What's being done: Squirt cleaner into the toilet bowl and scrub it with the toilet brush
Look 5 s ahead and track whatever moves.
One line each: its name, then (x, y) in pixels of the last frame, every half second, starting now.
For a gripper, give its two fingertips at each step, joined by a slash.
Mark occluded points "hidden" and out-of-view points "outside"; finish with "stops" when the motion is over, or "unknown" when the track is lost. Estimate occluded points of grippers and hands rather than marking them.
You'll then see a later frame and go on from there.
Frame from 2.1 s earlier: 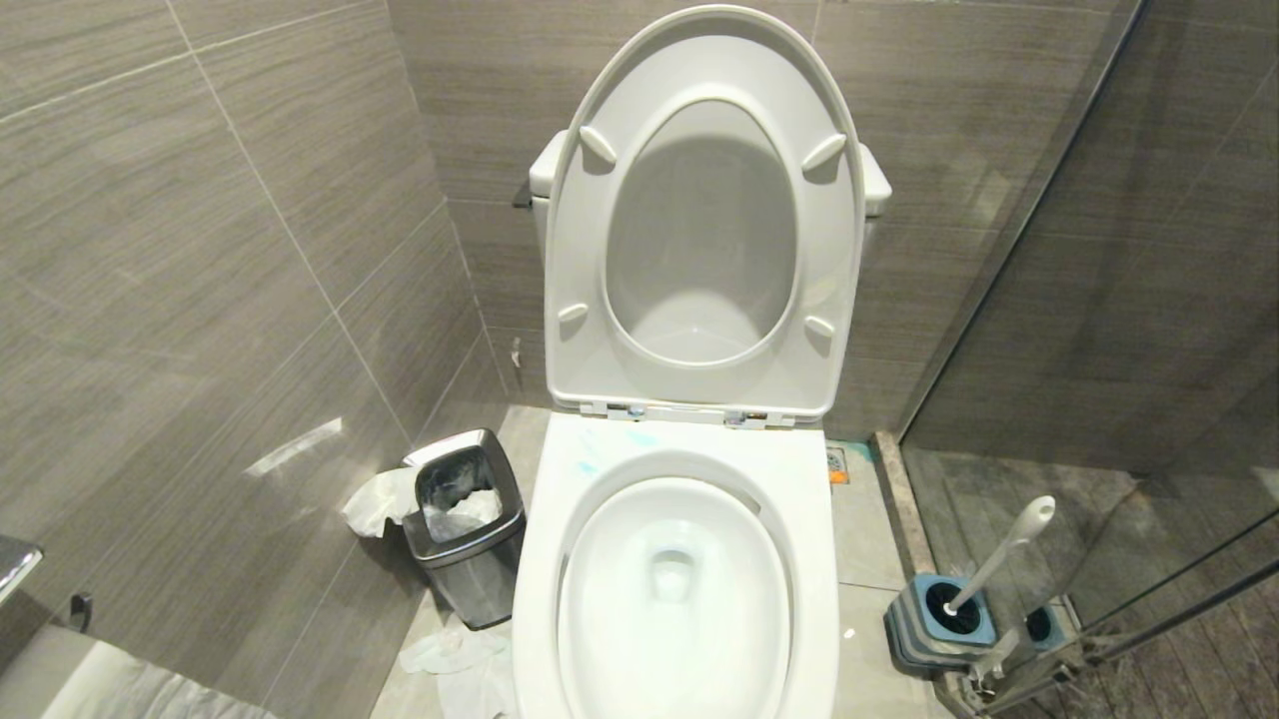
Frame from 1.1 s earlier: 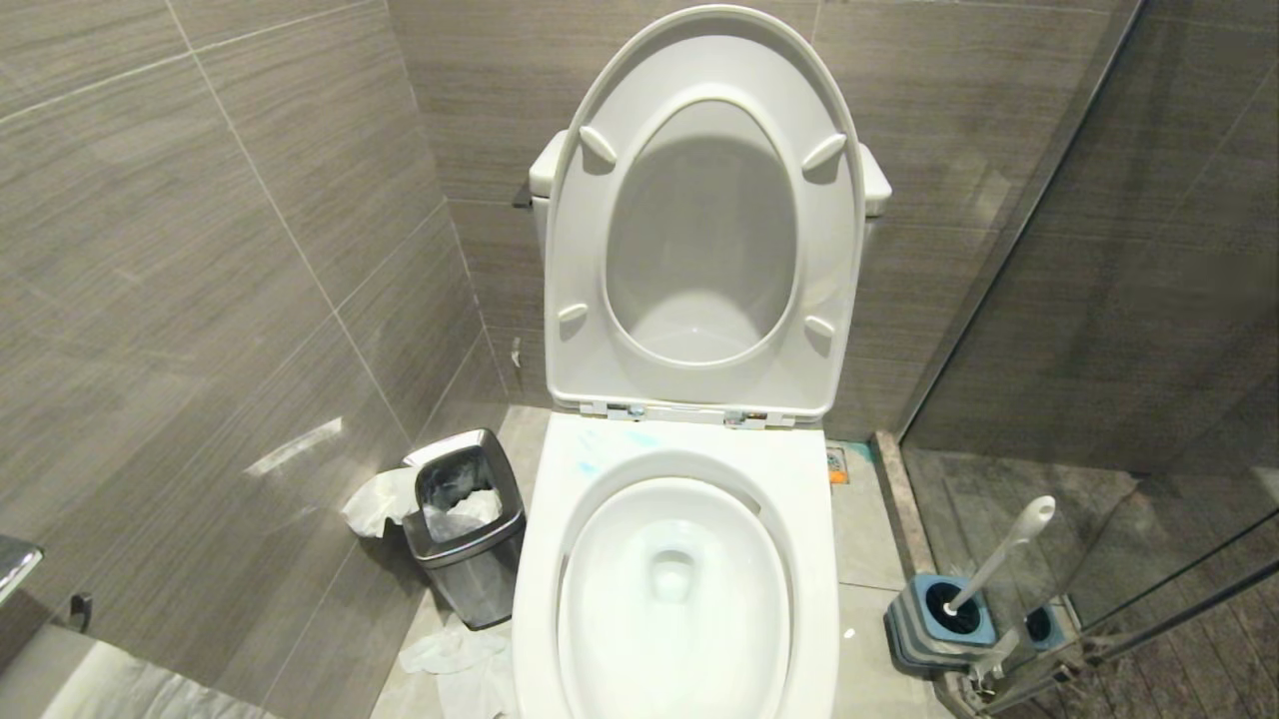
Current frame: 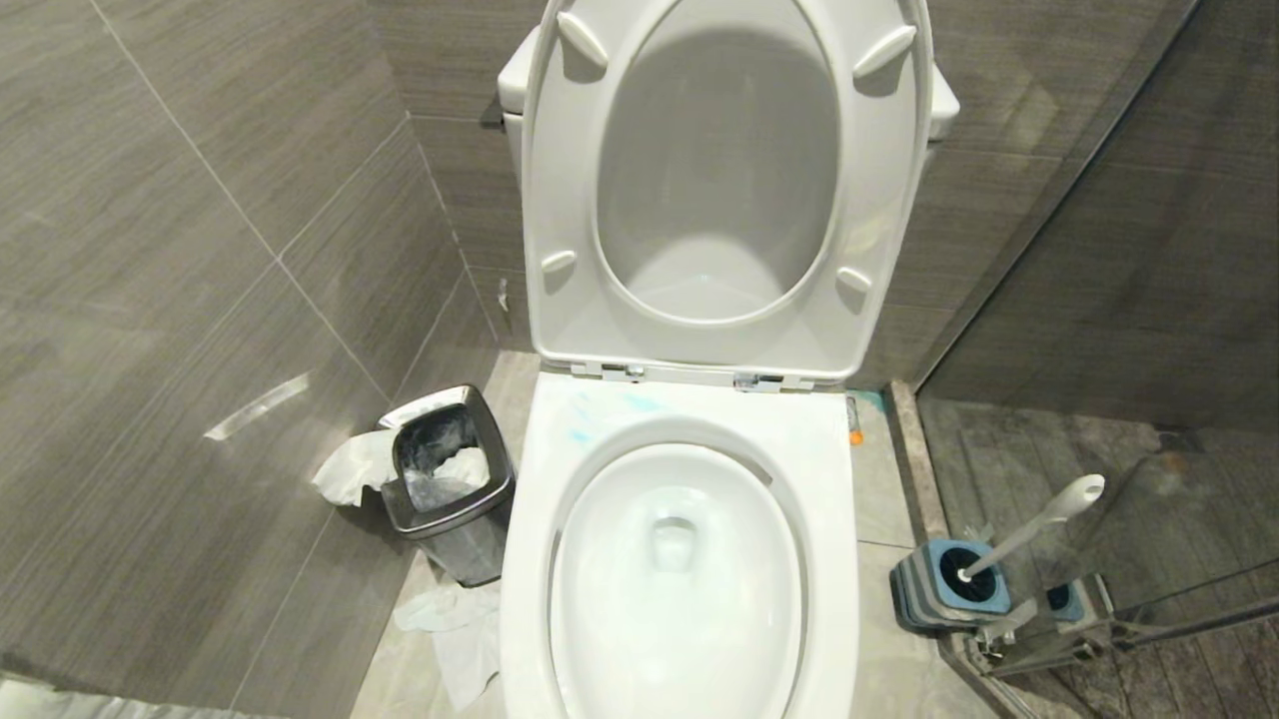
white cleaner bottle with orange cap: (817, 457) (832, 429) (849, 405) hidden hidden hidden hidden hidden hidden hidden hidden
robot's right gripper: outside outside outside outside outside outside outside outside outside (1171, 538)/(1173, 538) (1004, 489)/(1006, 489)

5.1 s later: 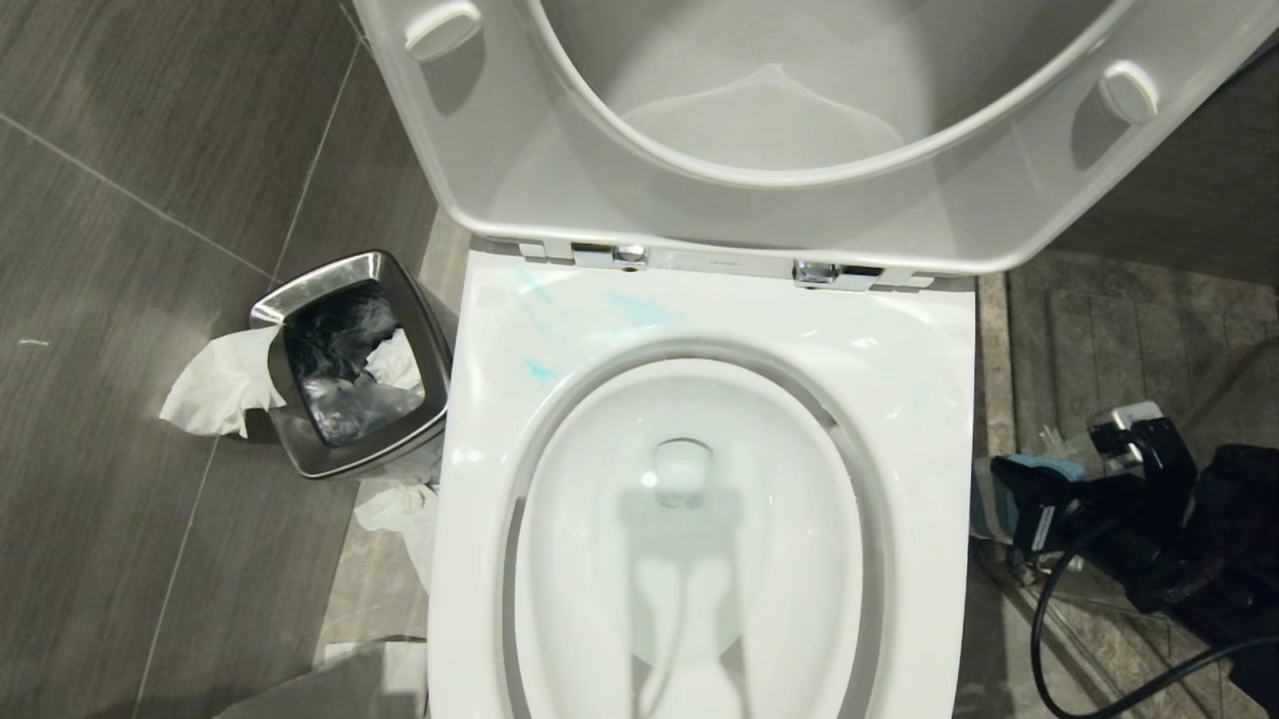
robot's right gripper: (994, 470)/(995, 470) (965, 464)/(966, 464) (952, 477)/(954, 477) (917, 462)/(961, 458) (881, 423)/(941, 416) (862, 386)/(926, 377) (843, 364)/(908, 353) (833, 352)/(899, 339) (831, 339)/(899, 323) (826, 336)/(894, 318) (821, 334)/(887, 314)

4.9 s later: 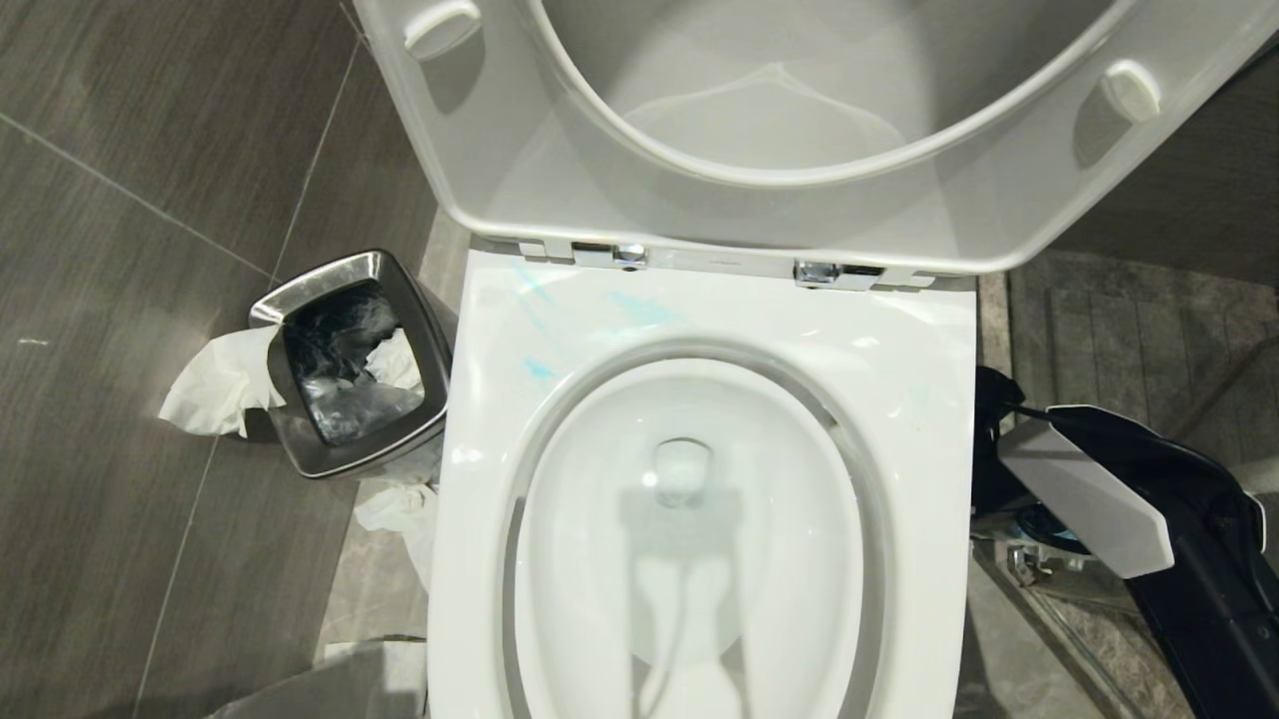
white cleaner bottle with orange cap: hidden hidden hidden hidden (979, 299) (1090, 282) (1185, 326) (1243, 397) (1264, 451) (1272, 494) (1271, 517)
robot's right gripper: (822, 334)/(888, 314) (828, 332)/(873, 317) (837, 327)/(870, 317) (868, 305)/(904, 298) (928, 286)/(970, 279) (1053, 286)/(1110, 279) (1228, 274)/outside outside outside outside outside

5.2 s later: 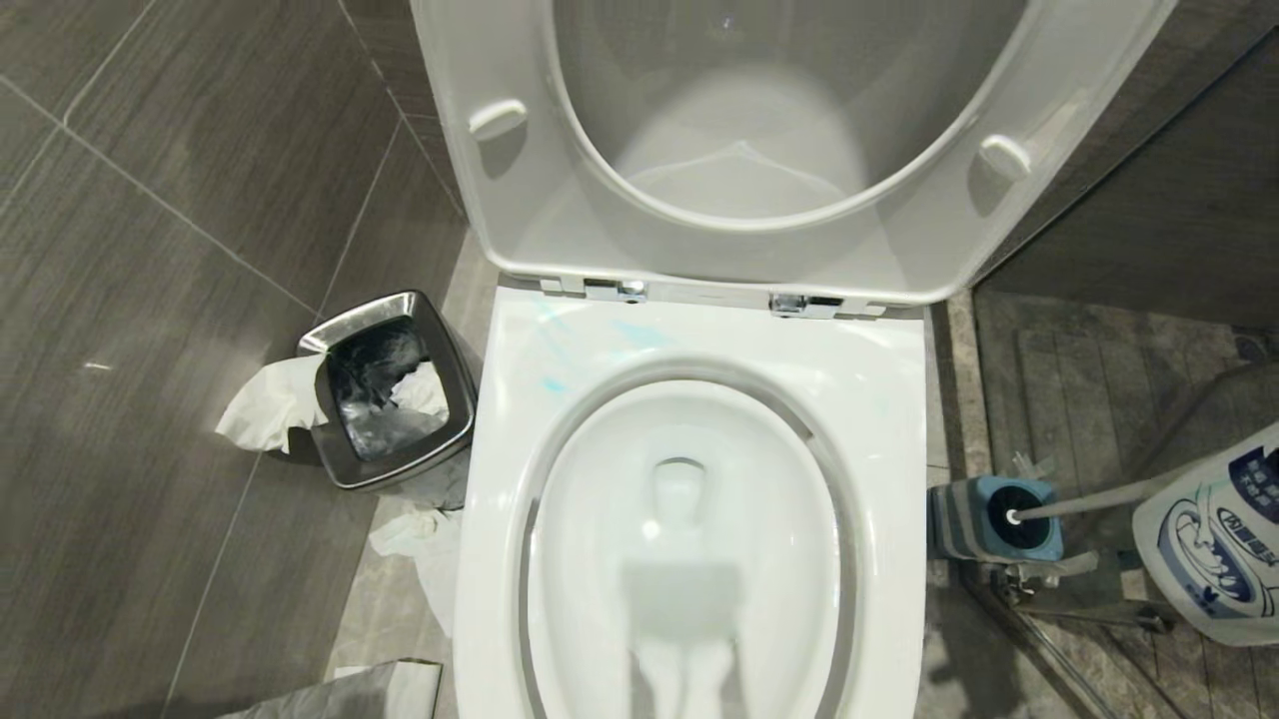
white cleaner bottle with orange cap: (1269, 519) (1250, 517) (1223, 475) (1194, 430) (1109, 364) (993, 347) (919, 360) (878, 360) (869, 354) (875, 337) (863, 328)
robot's right gripper: outside outside (1267, 447)/outside (1206, 428)/(1272, 400) (1058, 354)/(1123, 333) (940, 341)/(1002, 320) (878, 352)/(935, 324) (851, 367)/(893, 325) (844, 369)/(866, 316) (845, 351)/(853, 295) (841, 347)/(834, 294)

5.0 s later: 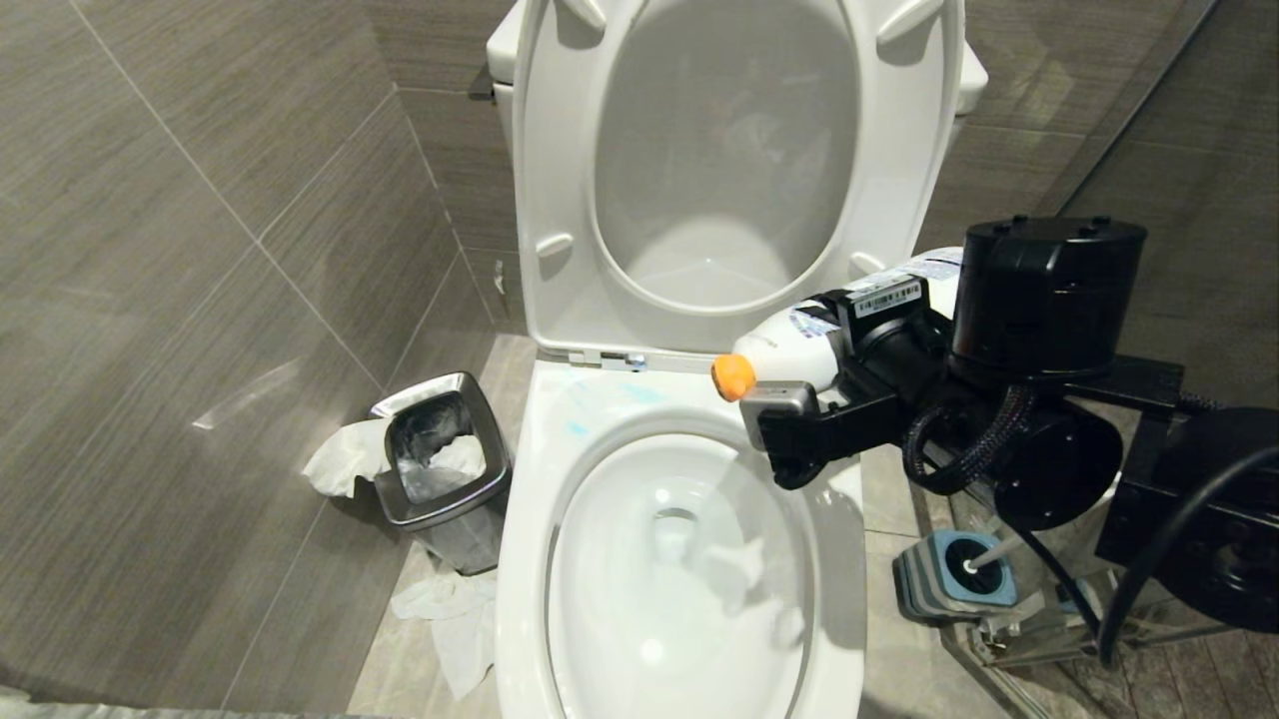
white cleaner bottle with orange cap: (863, 328) (850, 325) (855, 320) (844, 322) (855, 334) (901, 323) (947, 313) (992, 304) (1039, 312) (1086, 319) (1085, 320)
robot's right gripper: (841, 347)/(834, 294) (838, 349)/(818, 301) (837, 344)/(815, 296) (823, 346)/(802, 297) (833, 350)/(829, 293) (862, 344)/(886, 284) (907, 319)/(947, 262) (947, 293)/(1004, 267) (1077, 281)/(1134, 267) (1051, 297)/(1104, 287) (1048, 303)/(1097, 295)

